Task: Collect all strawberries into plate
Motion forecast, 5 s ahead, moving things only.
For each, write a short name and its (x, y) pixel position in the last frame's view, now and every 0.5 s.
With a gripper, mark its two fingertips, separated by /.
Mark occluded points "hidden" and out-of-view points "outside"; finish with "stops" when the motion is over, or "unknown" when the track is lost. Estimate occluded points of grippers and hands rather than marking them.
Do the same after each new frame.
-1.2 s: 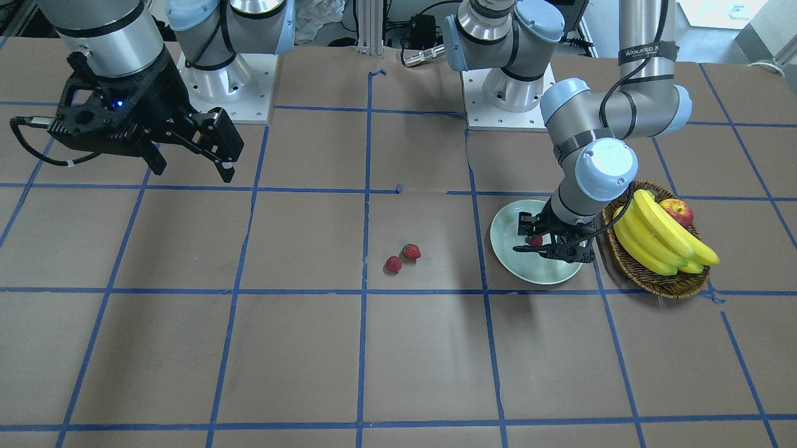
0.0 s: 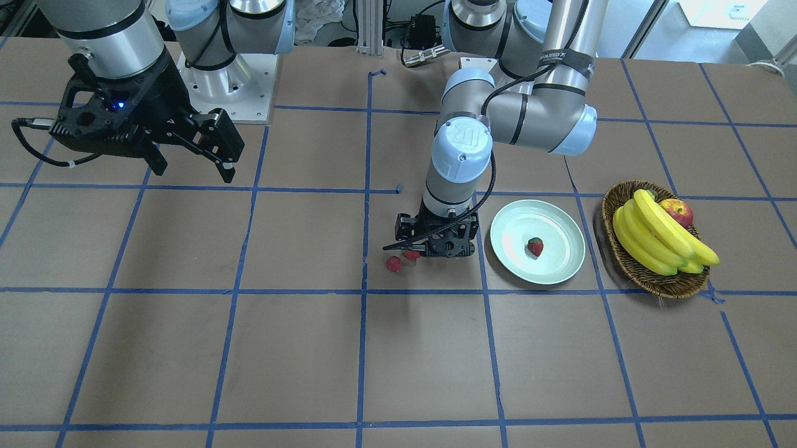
red strawberry: (411, 251) hidden hidden hidden (501, 246) (504, 246) (511, 244) (517, 243) stops
robot's left gripper: (454, 244)/(413, 245) (436, 249)/(399, 250) (431, 254)/(403, 254) (426, 257)/(411, 257) (488, 249)/(472, 250) (528, 233)/(513, 233) (527, 238)/(492, 238) (487, 247)/(442, 250) (442, 260)/(399, 265) (415, 270)/(375, 275) (408, 263)/(381, 267)

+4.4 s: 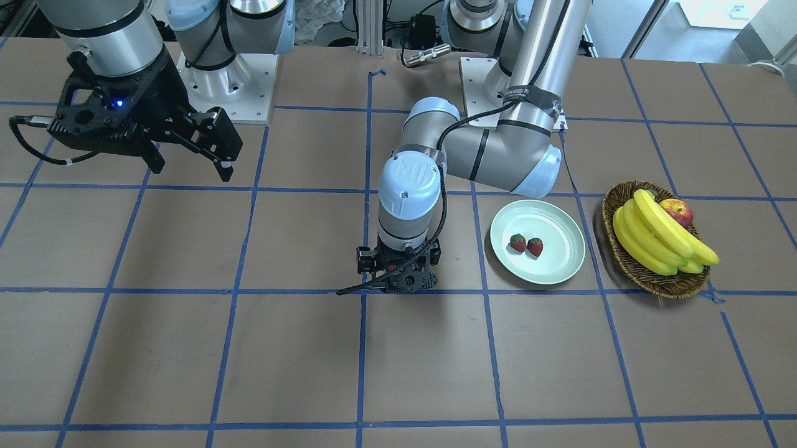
robot's left gripper: (418, 269)/(377, 275) (410, 263)/(378, 268) (403, 263)/(388, 265) (440, 261)/(425, 261) (528, 233)/(512, 232) (580, 223)/(566, 222) (571, 227)/(555, 225) (590, 239)/(547, 232) (598, 227)/(542, 219) (599, 192)/(534, 185) (594, 174)/(530, 171)

